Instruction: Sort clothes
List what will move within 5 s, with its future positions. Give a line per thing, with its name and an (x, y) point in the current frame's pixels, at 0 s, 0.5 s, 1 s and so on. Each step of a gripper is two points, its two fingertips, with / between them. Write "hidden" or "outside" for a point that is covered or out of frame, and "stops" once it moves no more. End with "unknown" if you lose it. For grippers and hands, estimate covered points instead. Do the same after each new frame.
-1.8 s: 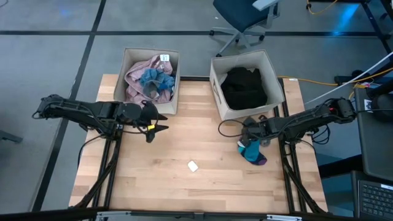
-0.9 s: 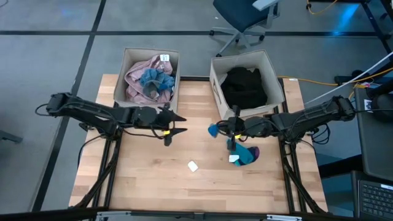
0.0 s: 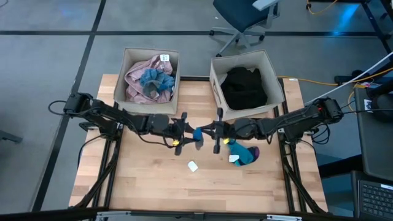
grey and blue sock: (198, 138) (195, 135) (167, 89) (158, 75) (162, 82) (163, 85) stops
teal sock: (241, 152) (241, 152) (241, 152) (241, 152) (241, 152) (241, 152) (241, 152) (240, 151) (239, 150) (237, 147) (233, 144)
navy sock with purple toe: (247, 156) (247, 156) (247, 156) (247, 156) (247, 156) (247, 156) (247, 156) hidden (247, 155) (247, 153) (242, 149)
robot's left gripper: (201, 134)/(200, 140) (198, 133)/(198, 133) (167, 81)/(167, 81) (150, 66)/(151, 66) (142, 72)/(150, 76) (148, 85)/(154, 91) (161, 102)/(165, 109) (164, 112)/(167, 120) stops
robot's right gripper: (198, 130)/(198, 130) (199, 132)/(200, 123) (209, 132)/(211, 119) (208, 133)/(210, 120) (209, 132)/(211, 119) (230, 145)/(233, 134) (235, 152)/(239, 143) (234, 156)/(237, 146) (239, 177)/(241, 167) (234, 168)/(236, 159) (234, 154)/(234, 153)

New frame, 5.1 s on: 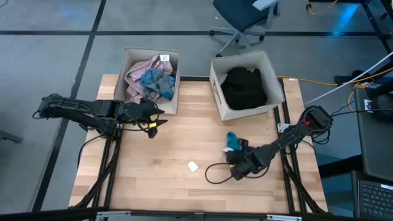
teal sock: (233, 143) (205, 152) (198, 157) stops
navy sock with purple toe: (241, 149) (213, 154) (187, 141) (174, 104) (168, 74) (173, 77) (179, 86) hidden hidden (203, 112) (203, 112)
robot's left gripper: (164, 112)/(167, 120) (172, 125)/(173, 133) (163, 129)/(164, 137) (153, 111)/(156, 119) (151, 108)/(155, 115) (151, 108)/(154, 115) (151, 108)/(154, 115) (151, 108)/(154, 115) (151, 109)/(154, 116) (159, 118)/(161, 126) (173, 136)/(174, 144)
robot's right gripper: (231, 156)/(231, 155) (211, 159)/(211, 159) (189, 146)/(189, 146) (176, 104)/(176, 104) (172, 75)/(172, 74) (160, 68)/(162, 64) (165, 85)/(168, 70) (183, 123)/(183, 108) (190, 138)/(188, 127) (201, 149)/(199, 138) (206, 159)/(205, 149)

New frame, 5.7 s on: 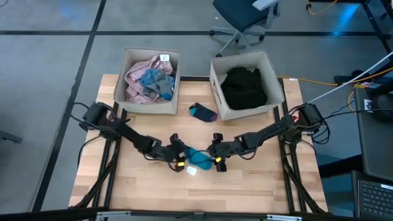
teal sock: (198, 158) (198, 158) (186, 135) (165, 92) (147, 78) (145, 81) (143, 83) stops
navy sock with purple toe: (203, 112) (203, 112) (203, 112) (203, 112) (203, 112) (203, 112) (203, 112) (202, 113) (199, 116) (189, 127) (182, 129)
robot's left gripper: (190, 149)/(192, 156) (190, 152)/(190, 153) (184, 139)/(184, 139) (152, 80)/(152, 81) (143, 73)/(148, 76) (158, 98)/(162, 105) (162, 111)/(164, 117) (163, 111)/(166, 118) (163, 112)/(166, 119) (170, 119)/(171, 127) (178, 125)/(179, 134)
robot's right gripper: (208, 160)/(207, 151) (207, 158)/(207, 148) (203, 146)/(205, 136) (201, 143)/(203, 134) (200, 142)/(202, 133) (196, 136)/(198, 127) (195, 117)/(199, 108) (196, 119)/(199, 112) (196, 122)/(196, 121) (189, 130)/(189, 130) (186, 131)/(186, 131)

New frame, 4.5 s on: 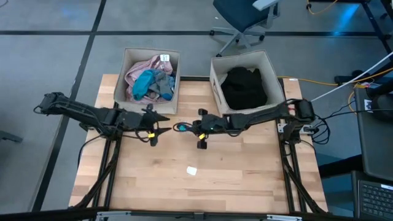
navy sock with purple toe: (189, 127) (182, 129) (170, 119) (153, 100) (149, 88) (153, 80) stops
robot's left gripper: (170, 119)/(171, 127) (178, 125)/(179, 134) (182, 129)/(182, 132) (170, 107)/(170, 107) (146, 65)/(146, 65) (143, 79)/(149, 84) (154, 97)/(155, 104) (163, 123)/(163, 124) (161, 124)/(161, 124) (158, 124)/(158, 124) (157, 124)/(157, 125)
robot's right gripper: (189, 130)/(189, 130) (186, 131)/(186, 131) (182, 133)/(182, 133) (186, 133)/(186, 123) (184, 136)/(185, 124) (184, 137)/(185, 125) (192, 137)/(192, 125) (205, 139)/(205, 137) (220, 136)/(220, 135) (231, 133)/(231, 133) (243, 128)/(243, 128)

